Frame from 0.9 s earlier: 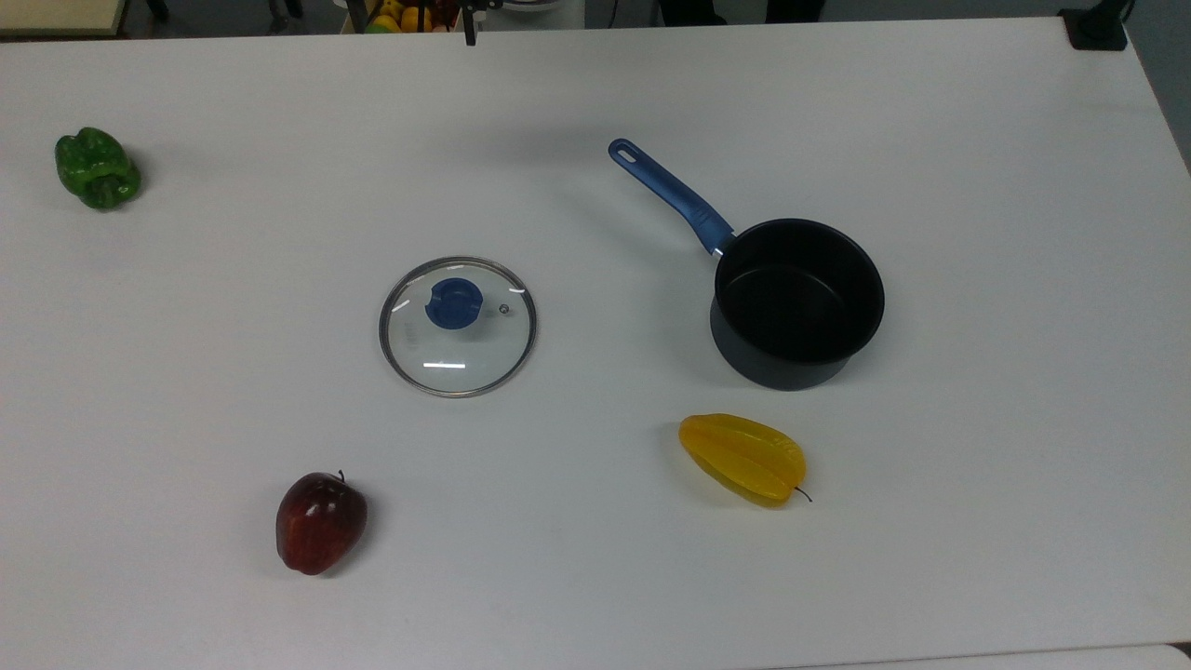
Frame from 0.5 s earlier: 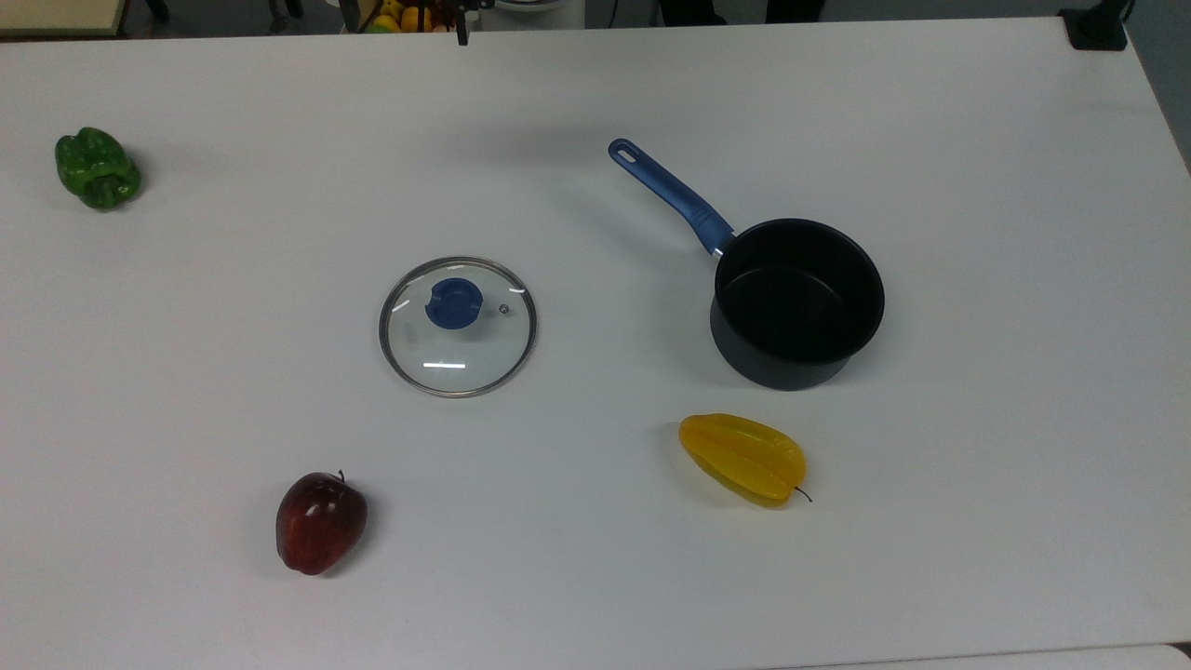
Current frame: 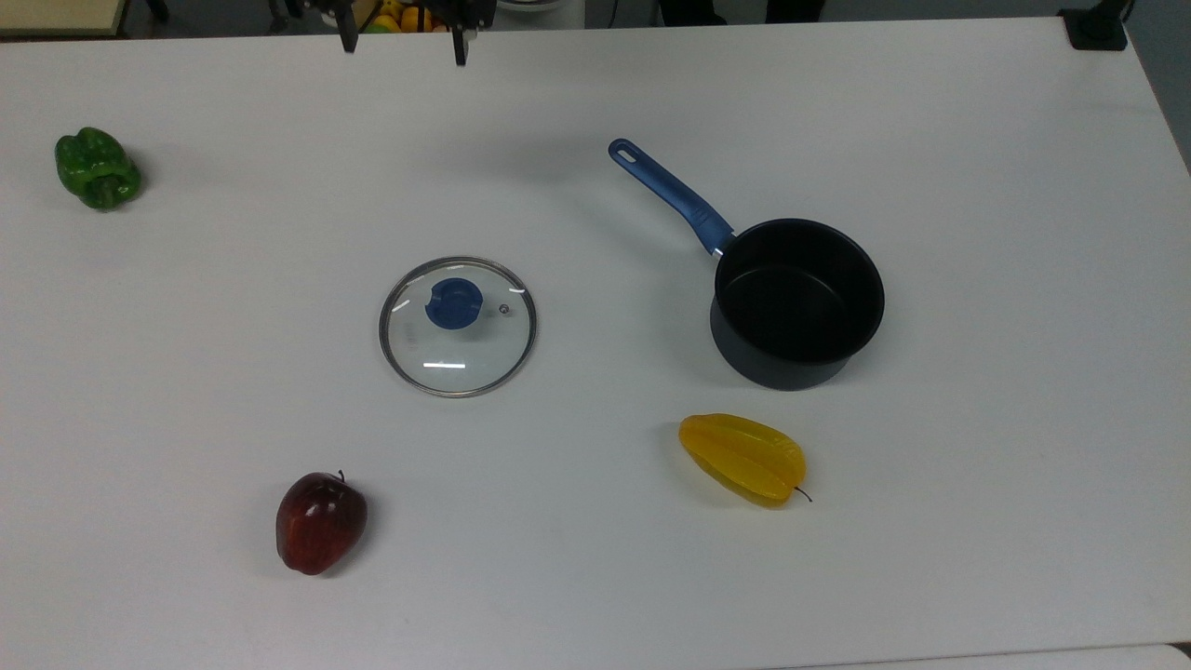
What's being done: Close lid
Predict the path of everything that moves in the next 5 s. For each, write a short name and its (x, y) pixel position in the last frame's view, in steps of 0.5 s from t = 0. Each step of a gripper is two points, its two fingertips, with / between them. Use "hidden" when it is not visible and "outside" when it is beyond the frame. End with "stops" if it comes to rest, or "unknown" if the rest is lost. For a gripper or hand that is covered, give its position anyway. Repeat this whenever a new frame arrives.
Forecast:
glass lid with blue knob: (458, 326) (458, 326) (458, 326) (458, 326) (460, 327) (460, 329) (472, 325) (572, 315) (735, 288) (781, 288) (795, 287)
gripper: (356, 48)/(457, 59) (381, 176)/(473, 185) (402, 258)/(487, 264) (422, 295)/(503, 299) (426, 308)/(495, 313) (433, 312)/(487, 316) (429, 307)/(483, 313) (533, 296)/(592, 300) (720, 266)/(781, 263) (768, 269)/(826, 263) (776, 269)/(834, 263)

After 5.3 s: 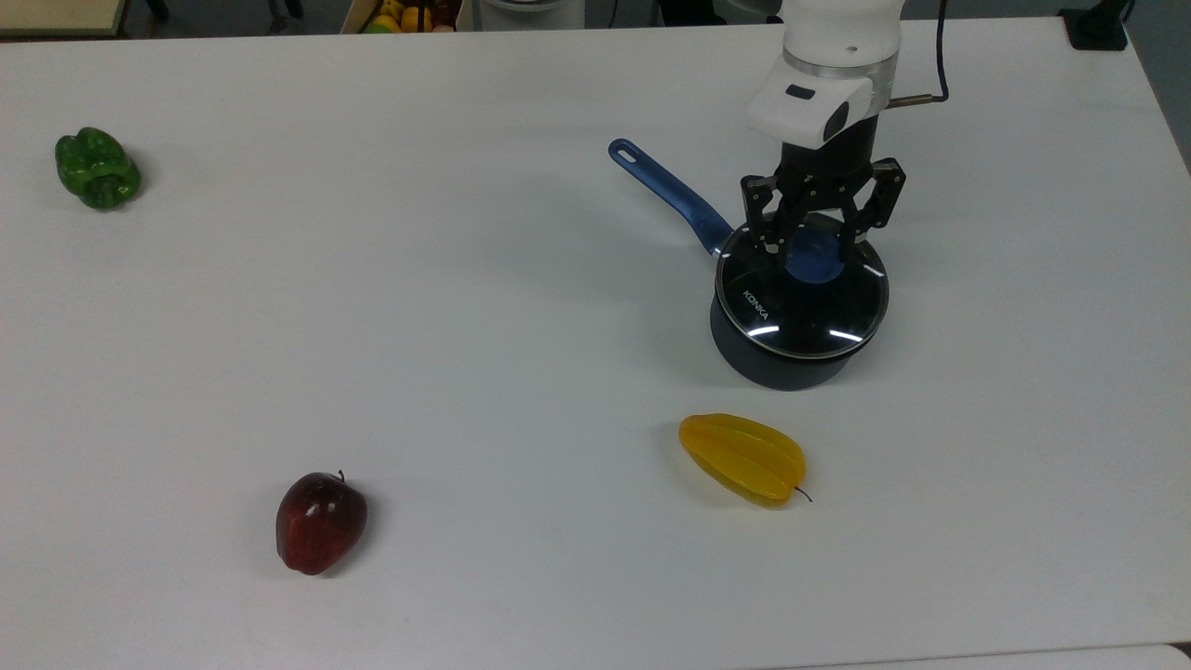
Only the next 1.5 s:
gripper: (785, 267)/(843, 260) (783, 274)/(840, 267) (773, 269)/(861, 258) (638, 242)/(737, 246)

